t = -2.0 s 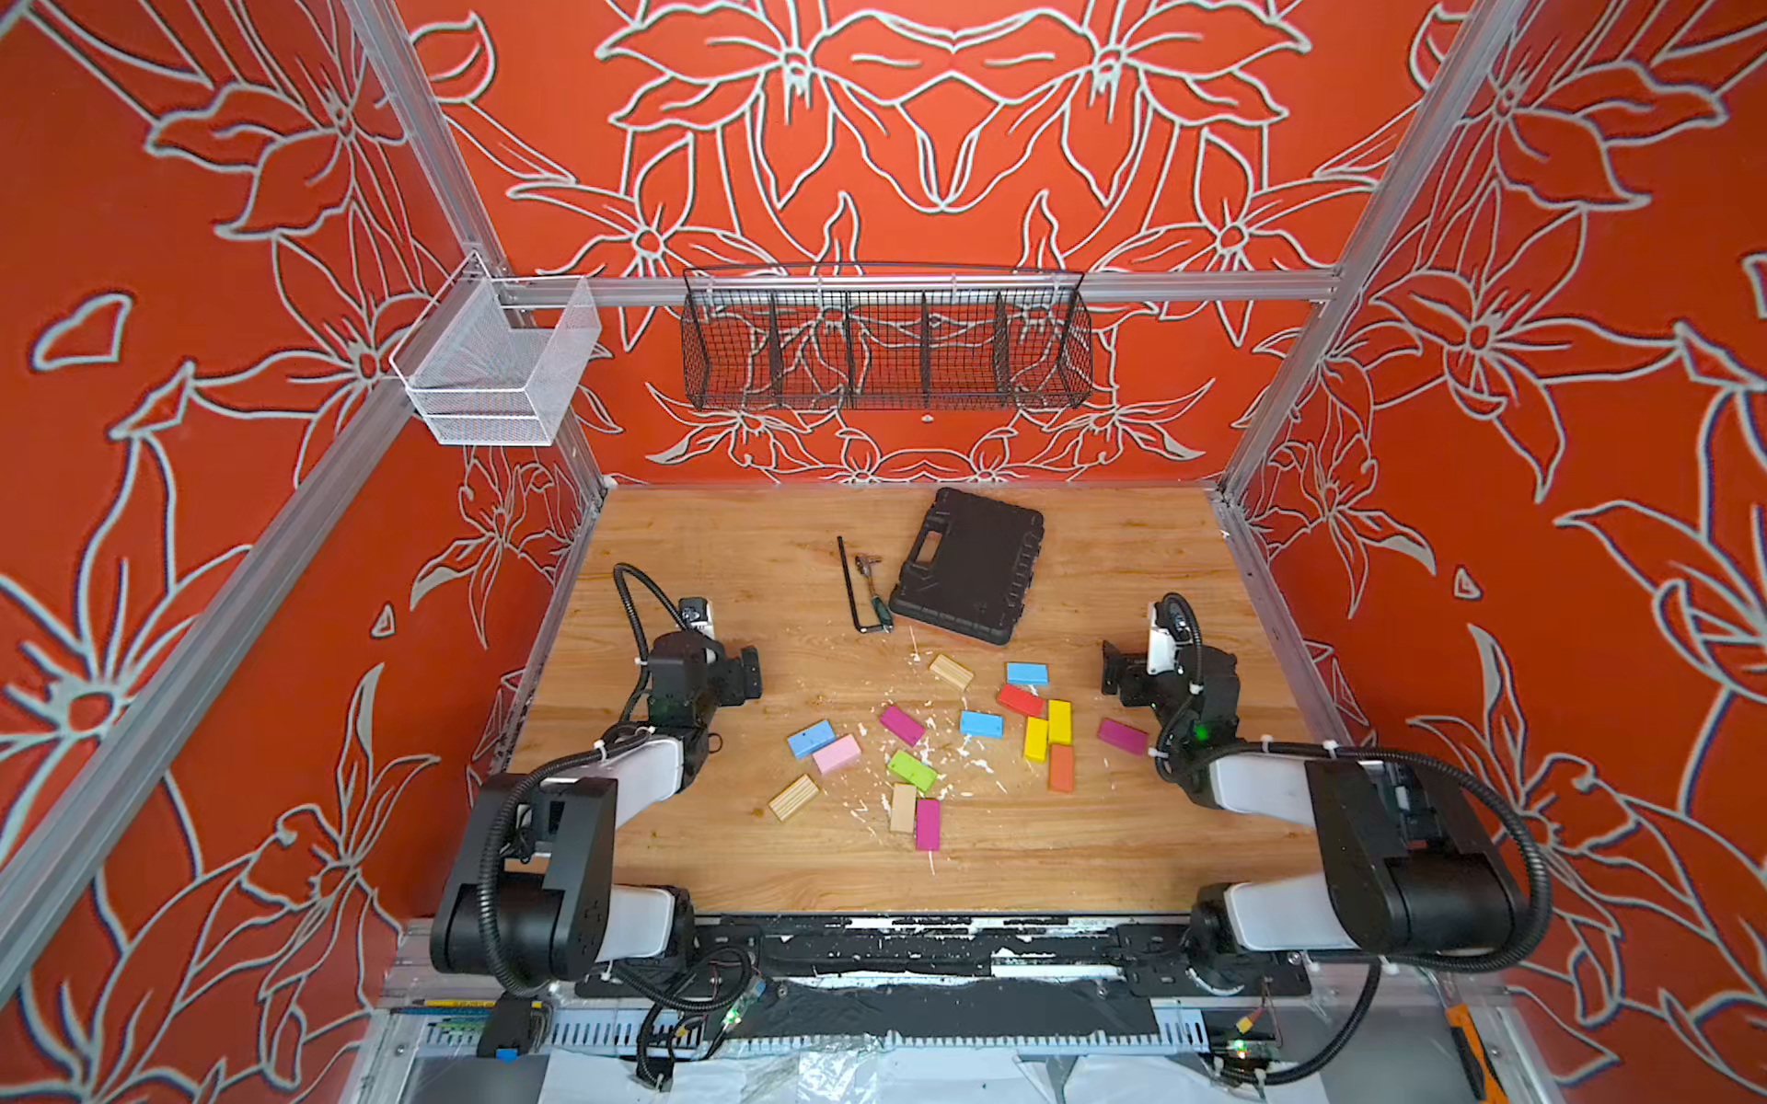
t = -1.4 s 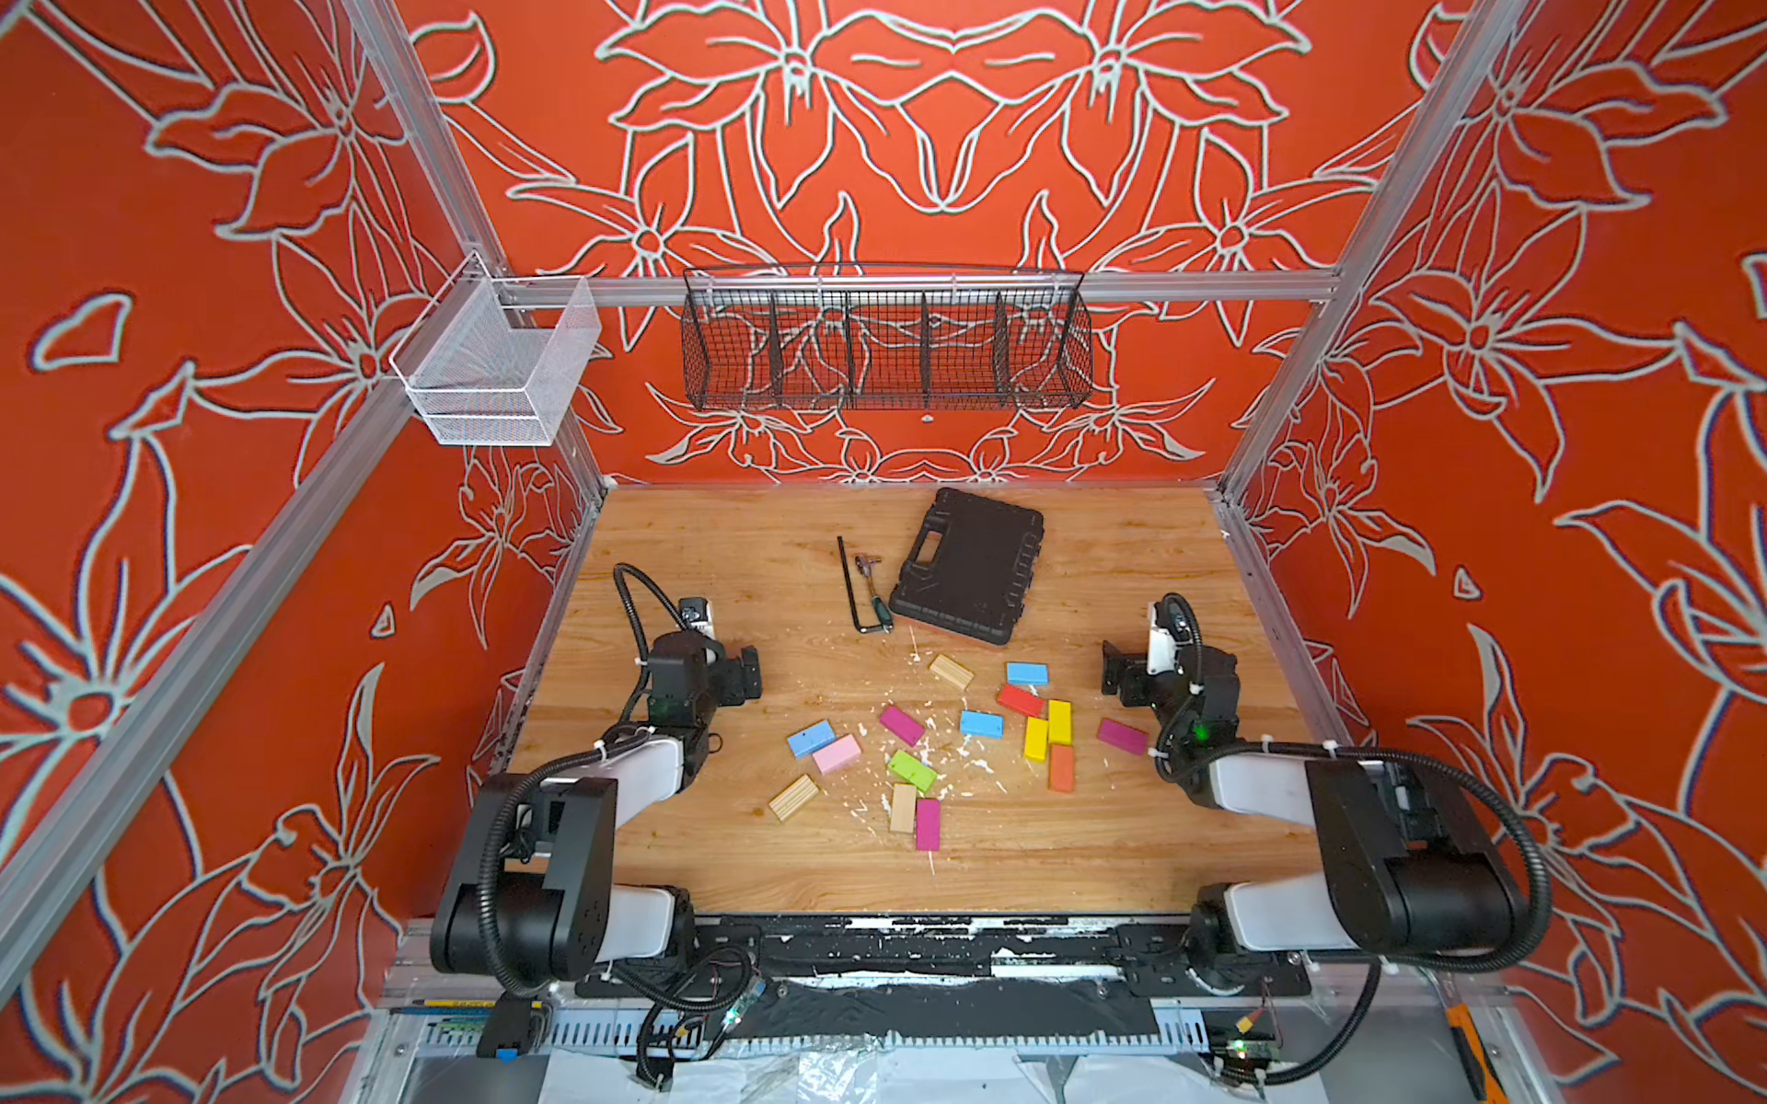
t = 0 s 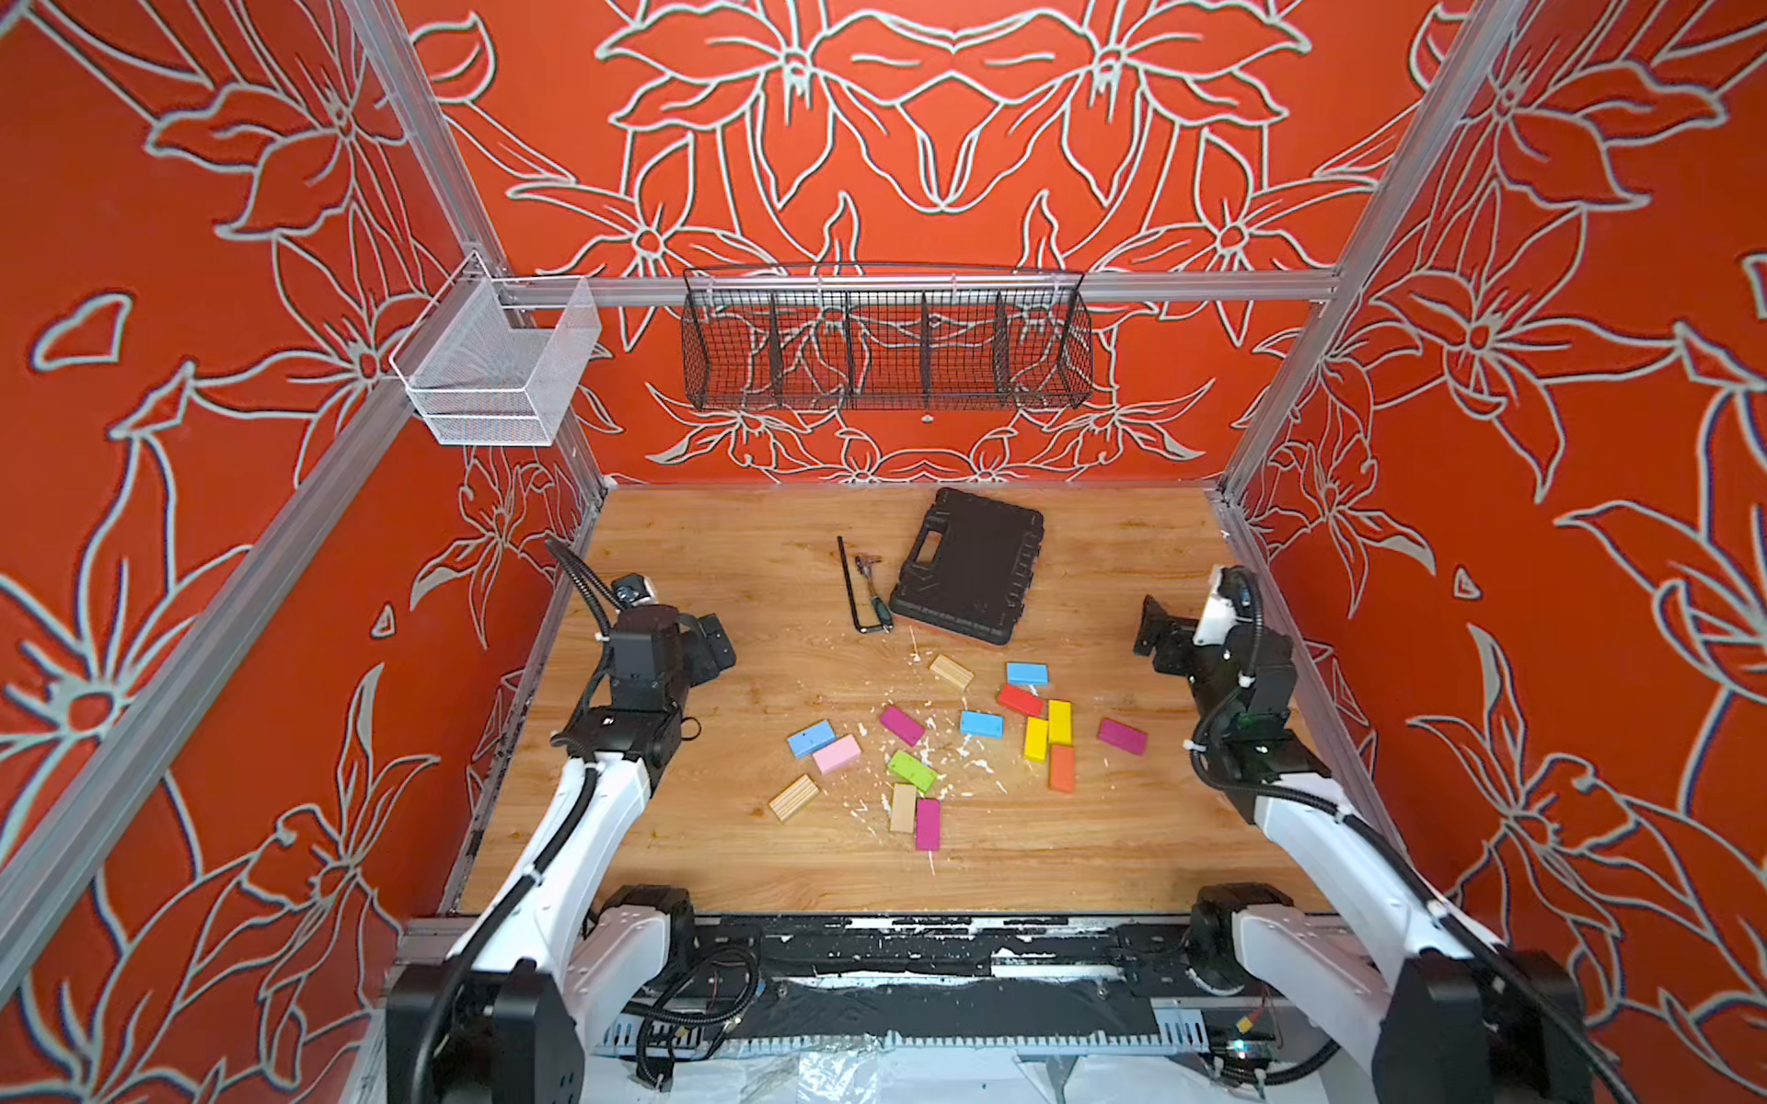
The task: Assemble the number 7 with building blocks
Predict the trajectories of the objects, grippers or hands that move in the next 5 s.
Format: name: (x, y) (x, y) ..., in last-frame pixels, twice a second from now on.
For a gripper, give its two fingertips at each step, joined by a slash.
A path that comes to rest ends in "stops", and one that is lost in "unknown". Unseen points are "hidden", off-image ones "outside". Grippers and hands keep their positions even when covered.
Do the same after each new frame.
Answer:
left gripper: (715, 618)/(732, 660) (772, 641)/(780, 671) (828, 663)/(828, 683) (864, 677)/(860, 707) (899, 691)/(892, 732) (913, 688)/(907, 730) (885, 682)/(883, 723) (847, 679)/(850, 721) (839, 681)/(844, 725) (832, 678)/(839, 723) (820, 677)/(829, 719)
right gripper: (1149, 602)/(1138, 649) (1097, 613)/(1093, 644) (1049, 625)/(1051, 642) (1044, 642)/(1043, 662) (1040, 659)/(1035, 683) (1014, 675)/(1017, 696) (969, 674)/(973, 699) (924, 665)/(927, 698) (954, 626)/(954, 649) (923, 647)/(926, 669) (891, 685)/(903, 708)

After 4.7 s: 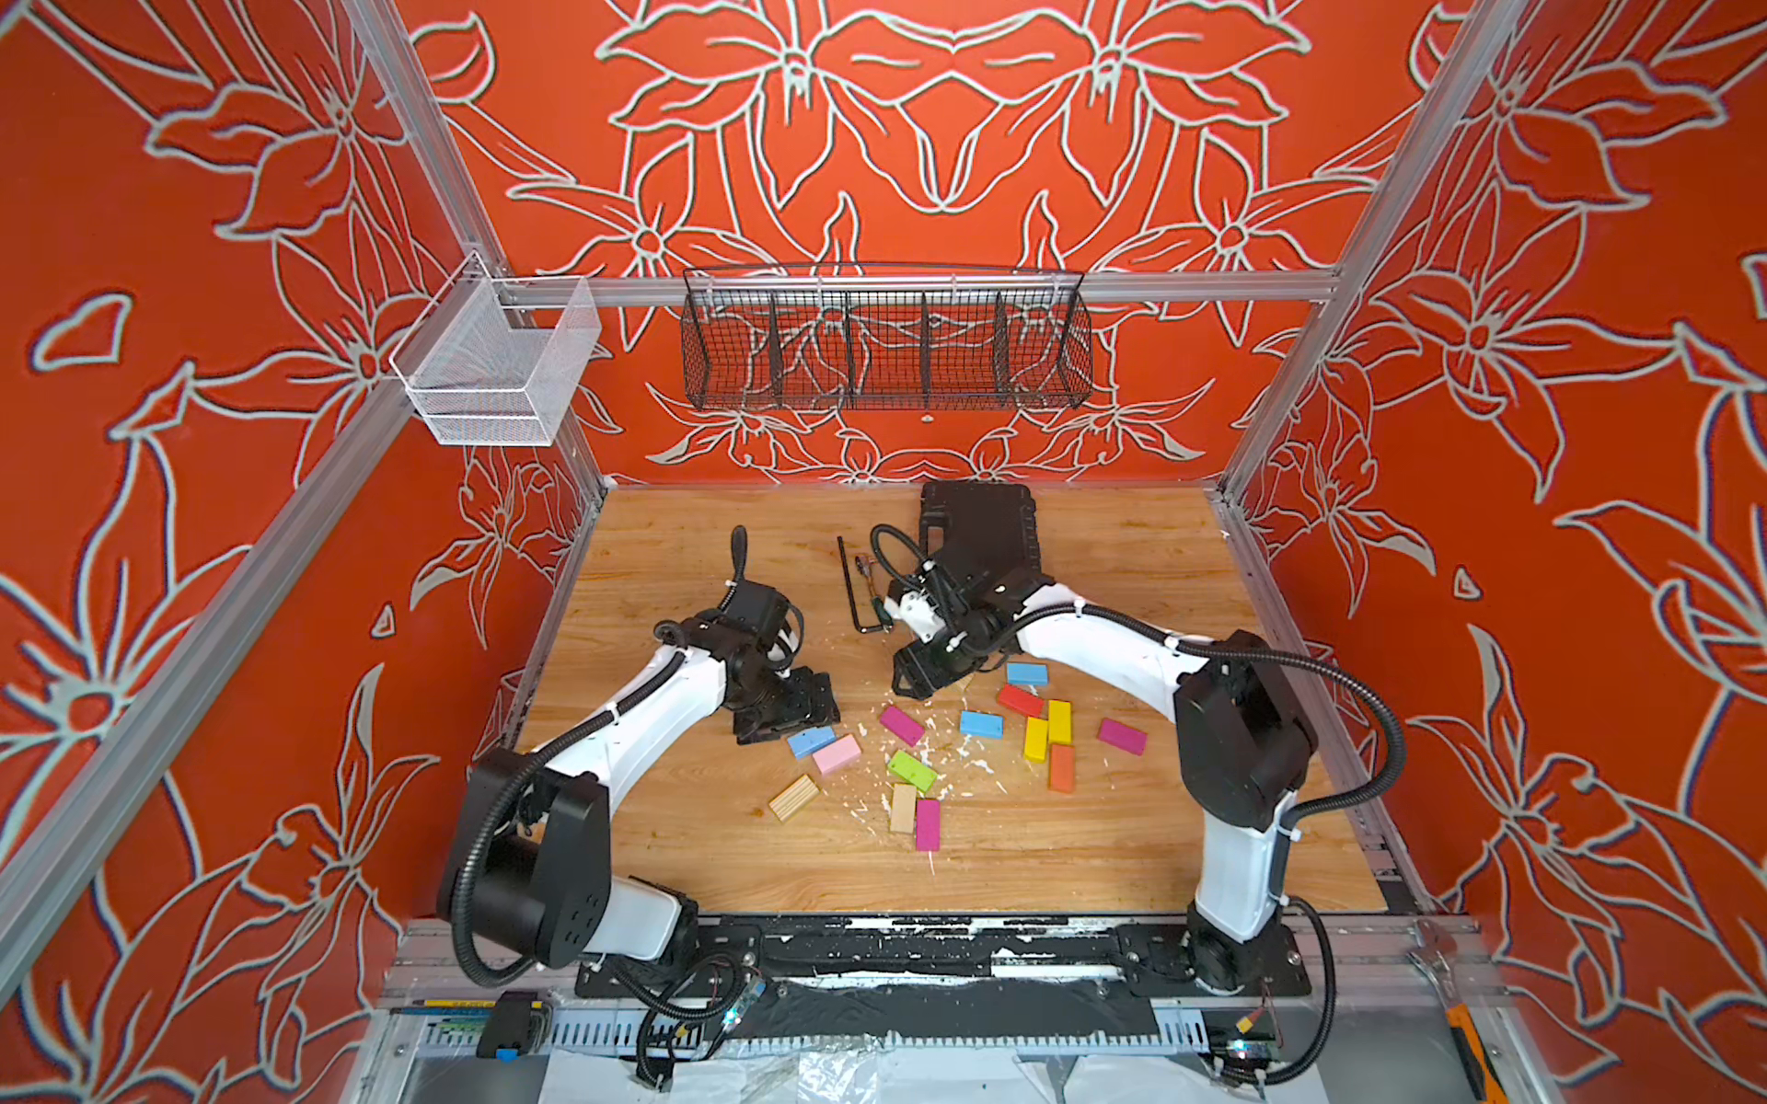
magenta block: (900, 723) hidden hidden (834, 638) (829, 658) hidden hidden hidden hidden (817, 662) (817, 662)
left gripper: (828, 676)/(836, 720) (812, 678)/(823, 717) (801, 681)/(817, 715) (786, 684)/(783, 715) (756, 690)/(748, 730) (756, 694)/(747, 735) (756, 696)/(748, 737) (756, 696)/(748, 737) (772, 697)/(765, 731) (800, 697)/(798, 720) (815, 659)/(827, 691)
right gripper: (894, 671)/(900, 696) (888, 697)/(905, 719) (883, 715)/(908, 734) (836, 663)/(865, 676) (820, 671)/(853, 677) (811, 675)/(844, 683) (805, 675)/(839, 683) (799, 672)/(836, 682) (839, 667)/(875, 681) (920, 659)/(949, 679) (934, 663)/(960, 683)

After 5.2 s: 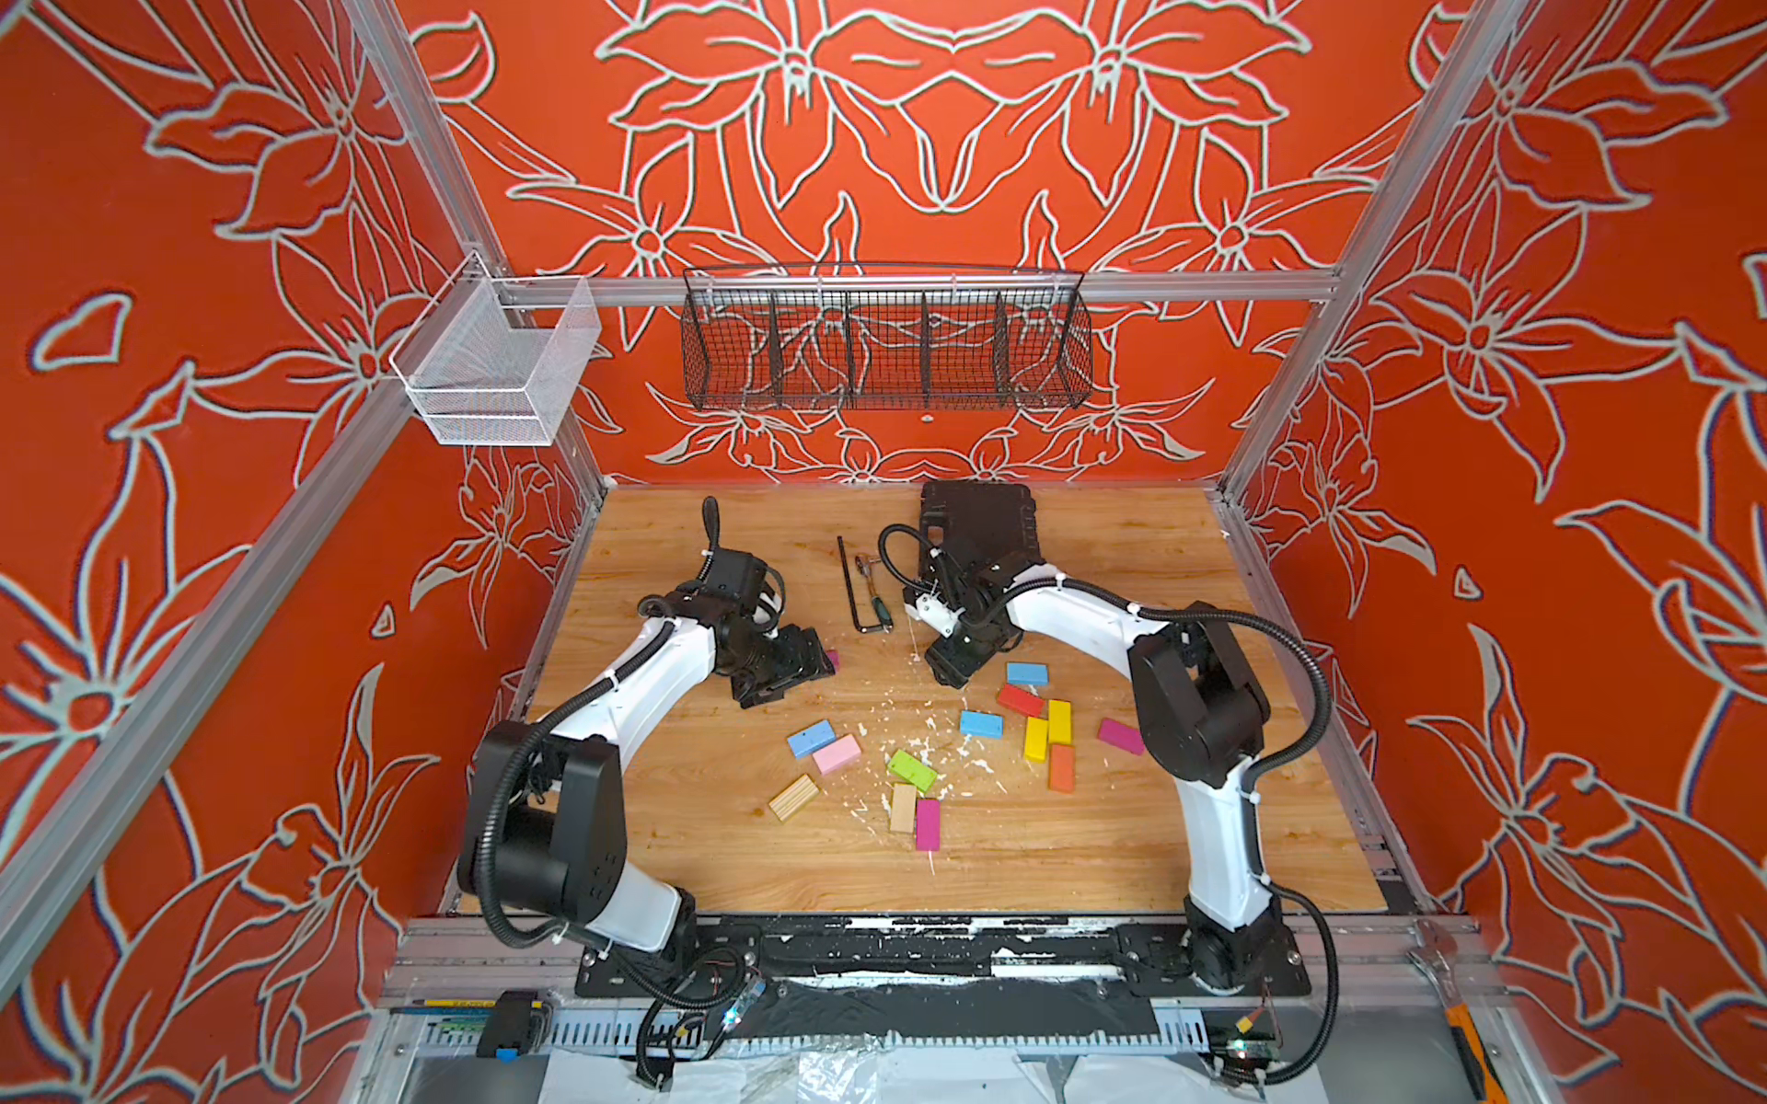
left gripper: (817, 635)/(834, 668) (823, 635)/(839, 668) (828, 657)/(790, 693) (823, 635)/(790, 673) (812, 630)/(793, 668) (801, 625)/(793, 662) (787, 615)/(779, 660) (792, 615)/(779, 660) (809, 618)/(779, 657) (819, 623)/(791, 659) (828, 627)/(801, 662)
right gripper: (931, 668)/(955, 687) (936, 668)/(961, 687) (936, 668)/(961, 687) (886, 668)/(917, 668) (877, 668)/(908, 668) (868, 668)/(898, 668) (853, 665)/(886, 668) (848, 682)/(886, 687) (875, 585)/(892, 610) (867, 642)/(913, 662) (853, 643)/(897, 662)

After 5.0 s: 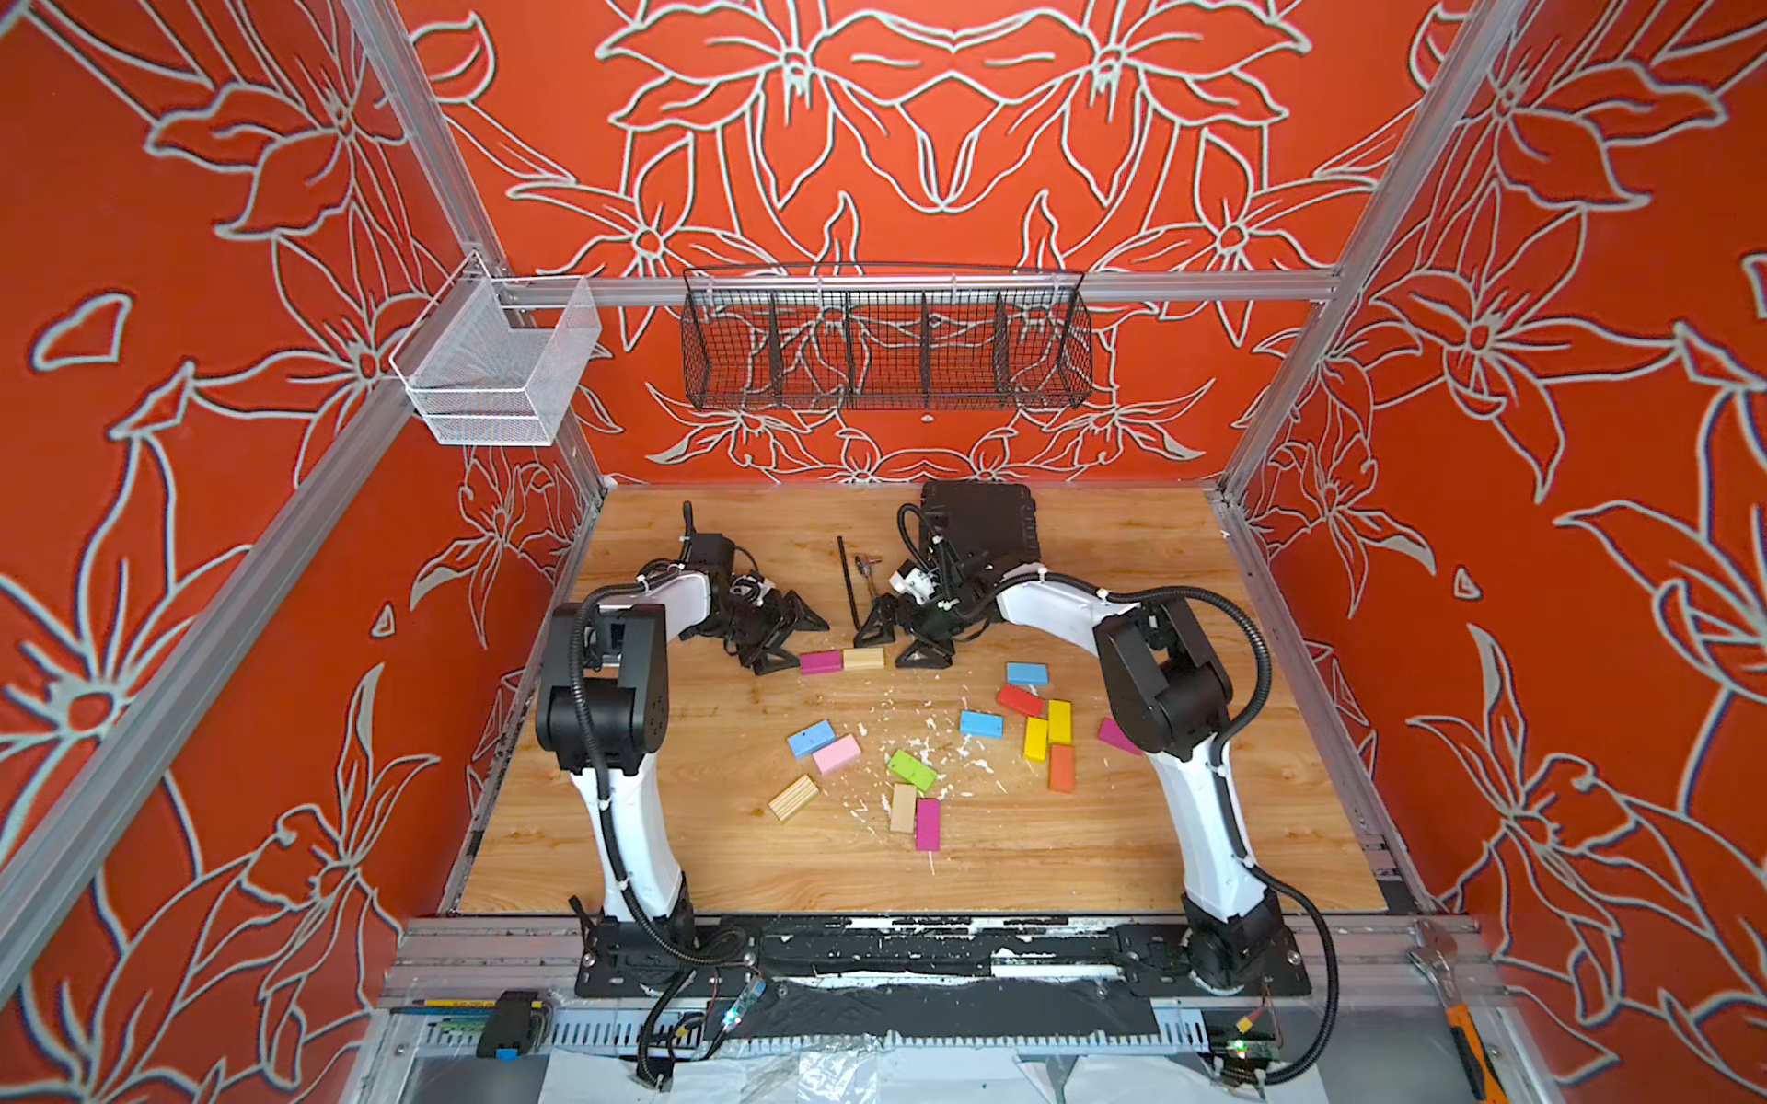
left gripper: (828, 627)/(801, 662) (828, 621)/(801, 657) (826, 618)/(798, 654) (812, 613)/(779, 651) (842, 671)/(839, 701) (772, 742)/(828, 753) (771, 744)/(820, 755) (779, 740)/(820, 751) (784, 739)/(826, 750) (793, 741)/(830, 750) (809, 751)/(842, 756)
right gripper: (853, 643)/(897, 662) (842, 643)/(883, 665) (836, 646)/(881, 668) (839, 629)/(883, 646) (911, 588)/(919, 607) (946, 644)/(983, 672) (951, 655)/(990, 683) (947, 651)/(986, 679) (944, 651)/(986, 679) (949, 650)/(990, 679) (961, 646)/(999, 679)

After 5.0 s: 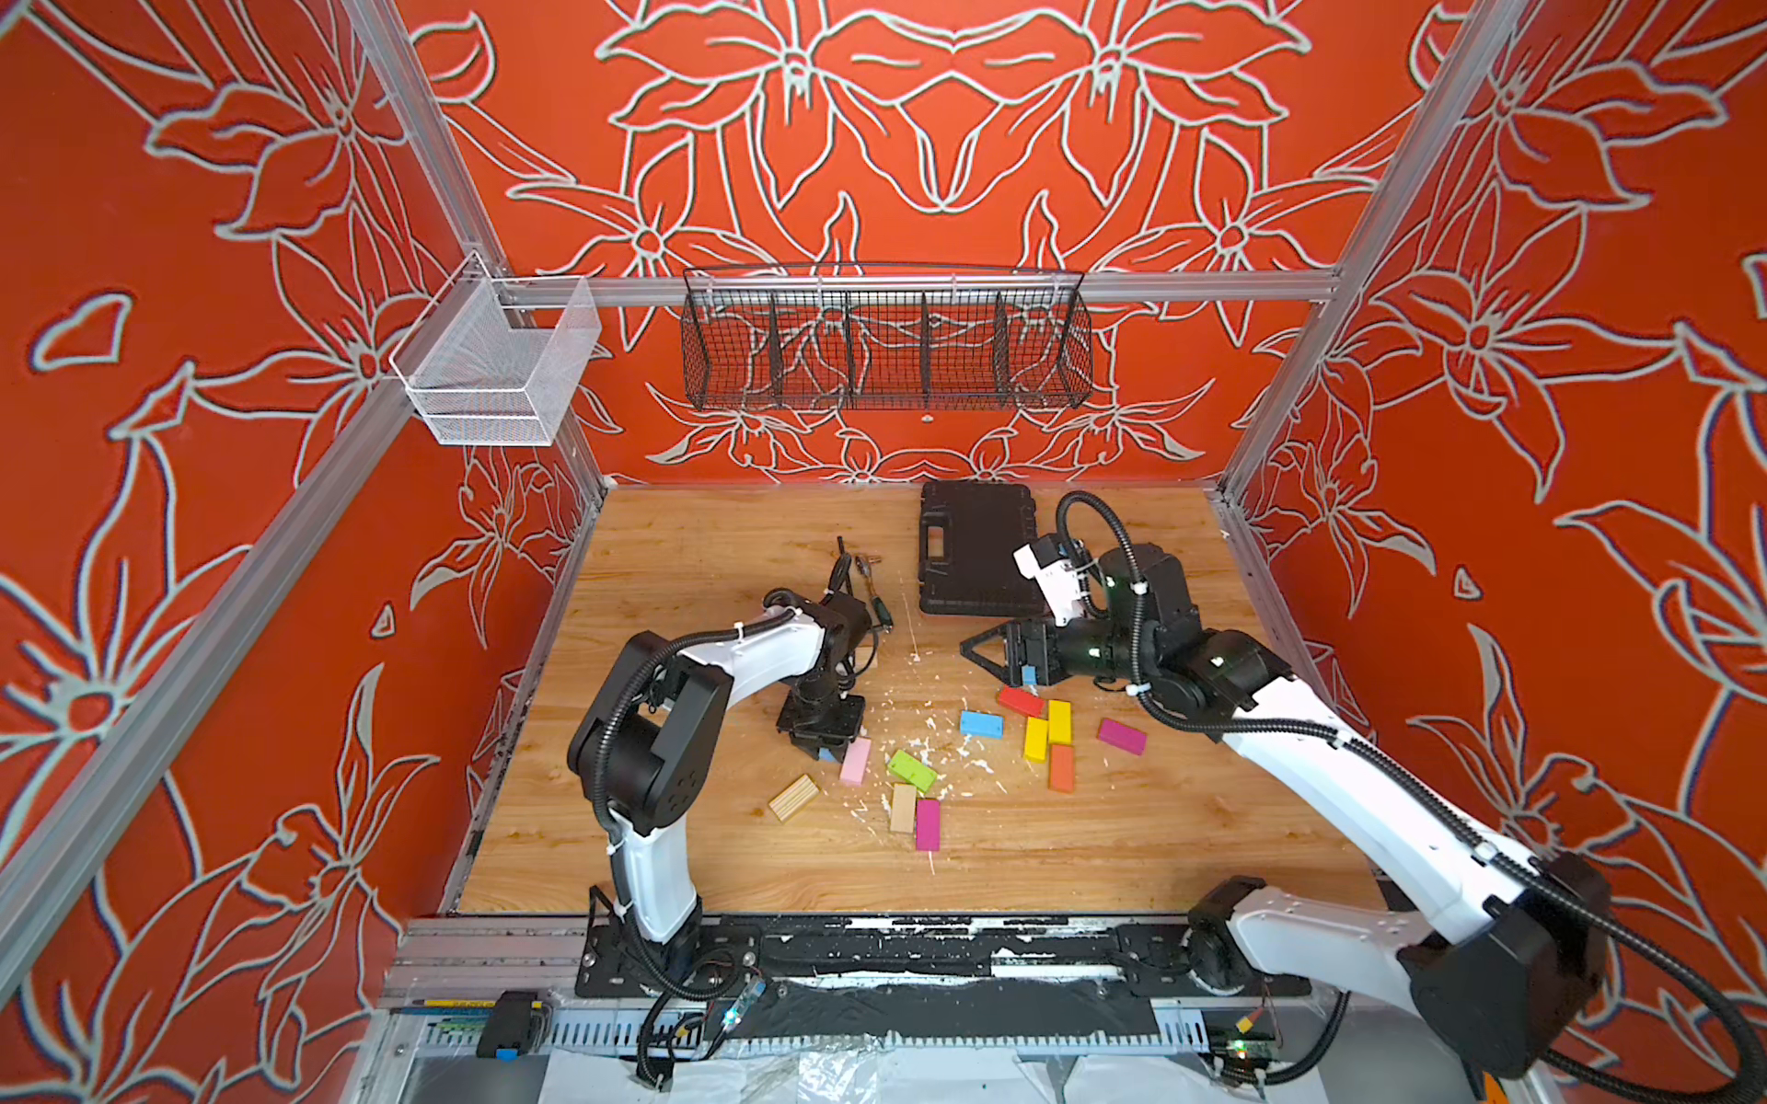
light blue block: (828, 742) (852, 730) (867, 717) (873, 712) (873, 712) (873, 709) hidden hidden hidden hidden hidden
left gripper: (809, 751)/(842, 756) (836, 738)/(869, 743) (850, 728)/(883, 726) (853, 726)/(889, 723) (842, 723)/(889, 723) (834, 665)/(842, 698) (795, 676)/(790, 701) stops
right gripper: (961, 646)/(999, 679) (974, 643)/(1012, 676) (986, 643)/(1025, 676) (986, 649)/(1024, 682) (983, 646)/(1021, 682) (930, 698)/(955, 726) (834, 712)/(845, 748) (839, 729)/(883, 729) (842, 726)/(883, 726) stops

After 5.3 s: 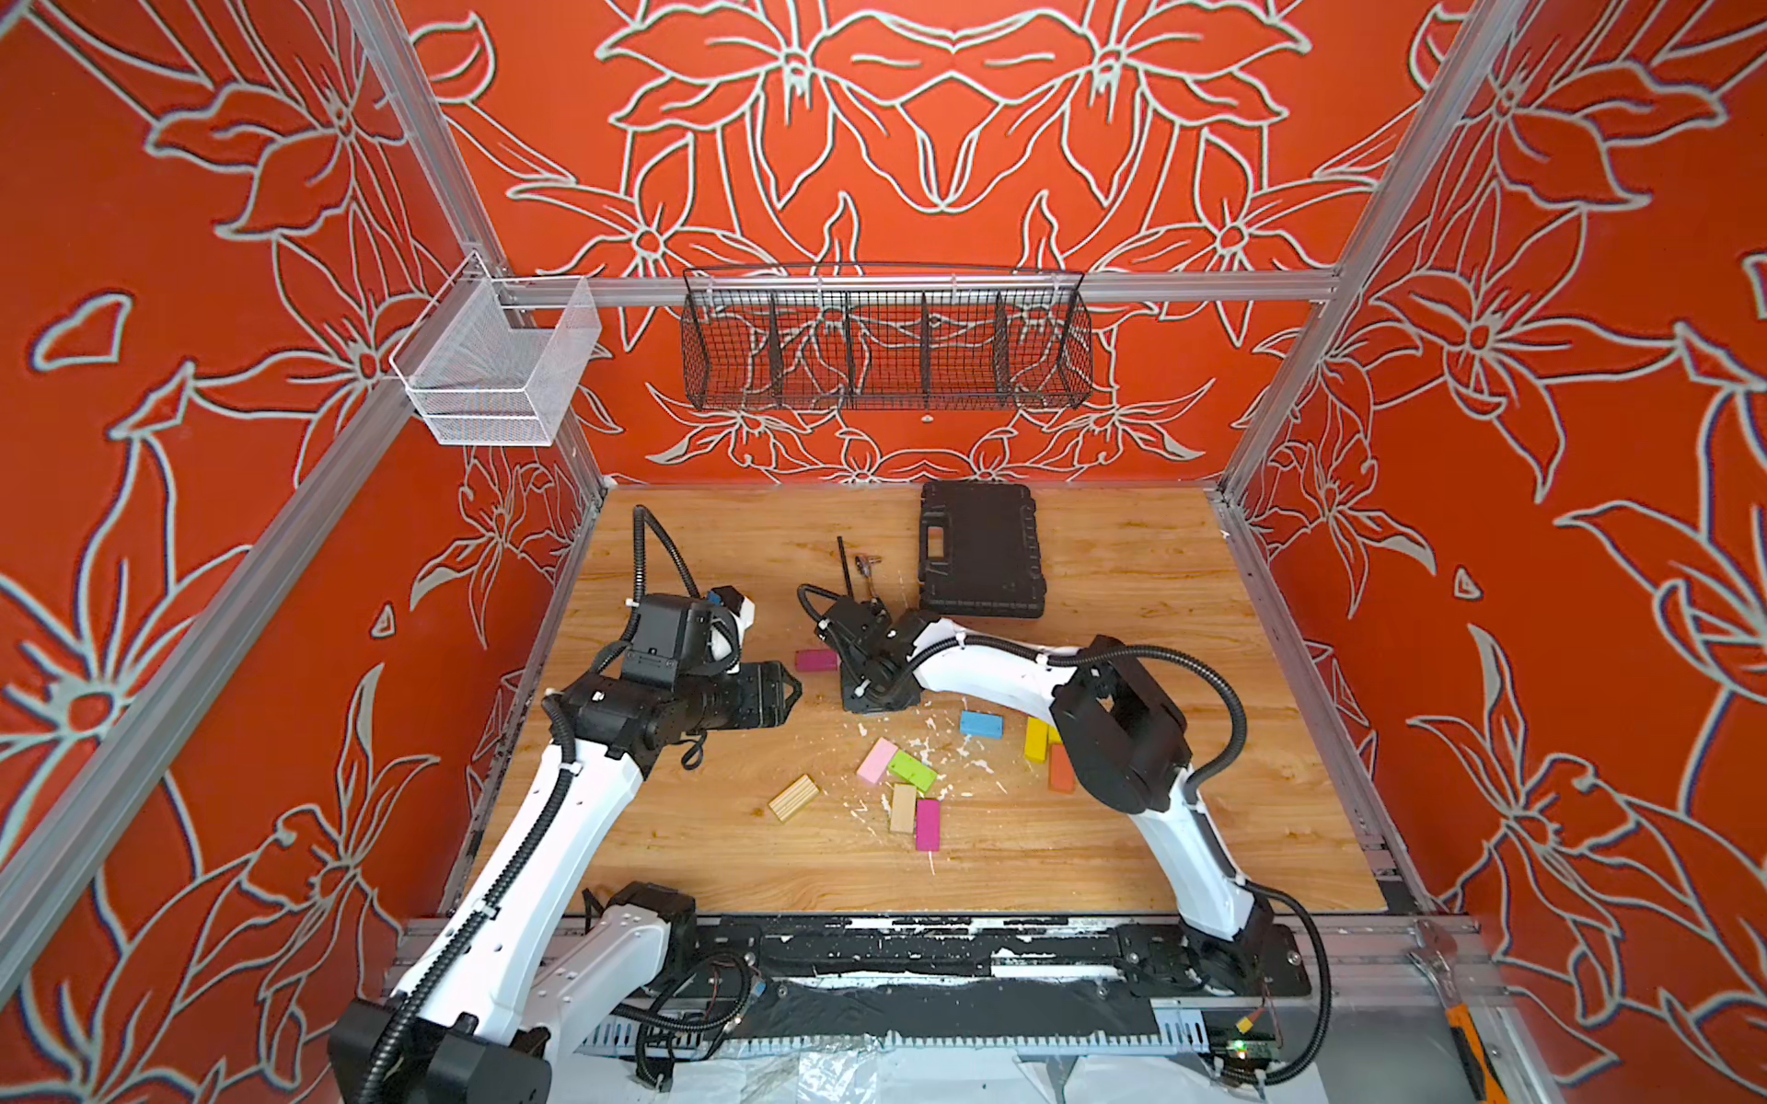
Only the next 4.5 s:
left gripper: (801, 682)/(795, 707) (802, 682)/(797, 705) (818, 692)/(803, 714) (854, 708)/(825, 728) (873, 706)/(847, 720) (873, 696)/(851, 708) (873, 689)/(855, 699) (873, 687)/(856, 696) (873, 689)/(852, 702) (831, 710)/(826, 748)
right gripper: (848, 709)/(886, 709) (842, 708)/(888, 709) (871, 676)/(915, 685) (928, 635)/(967, 656) (951, 645)/(993, 672) (964, 646)/(1004, 673) (971, 647)/(1009, 675) (972, 650)/(1011, 678) stops

